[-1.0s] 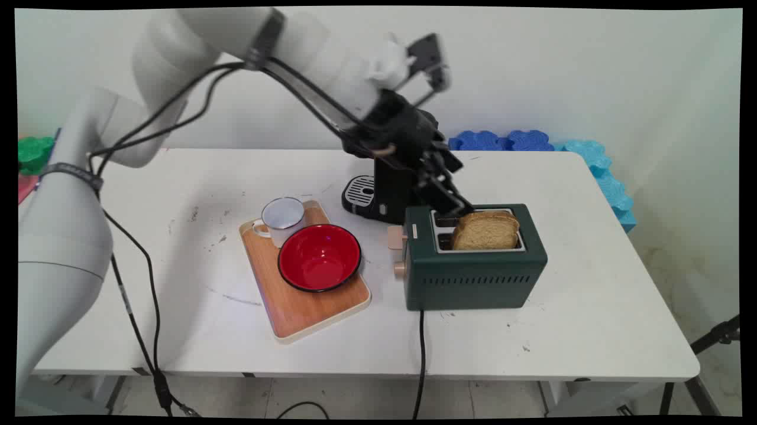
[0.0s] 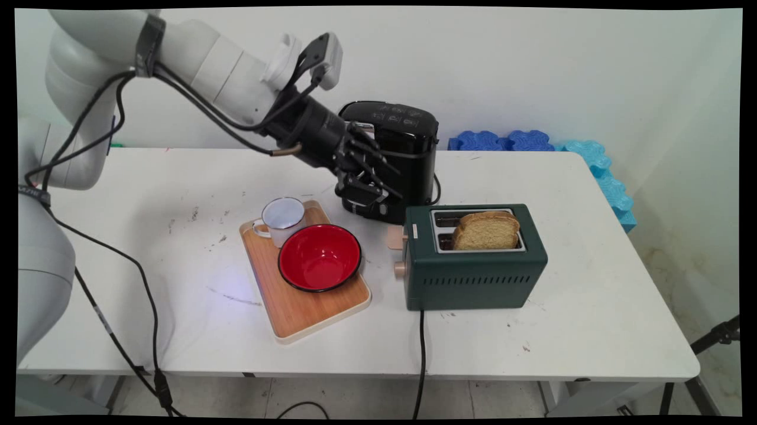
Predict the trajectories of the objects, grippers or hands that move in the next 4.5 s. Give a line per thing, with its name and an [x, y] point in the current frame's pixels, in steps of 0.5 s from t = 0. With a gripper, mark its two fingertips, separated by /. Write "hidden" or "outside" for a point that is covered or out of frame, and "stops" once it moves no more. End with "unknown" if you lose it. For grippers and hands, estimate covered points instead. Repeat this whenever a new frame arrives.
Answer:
copper toaster lever: [395, 237] [395, 237] [395, 237] [395, 238] [395, 240] [395, 243] [396, 245] [396, 248] stops
black robot gripper: [394, 202]/[400, 195] [387, 211]/[391, 203] [383, 227]/[389, 220] [386, 233]/[391, 226] [391, 237]/[395, 231] [396, 238]/[400, 232] [398, 241]/[402, 236] [398, 246]/[403, 240] stops

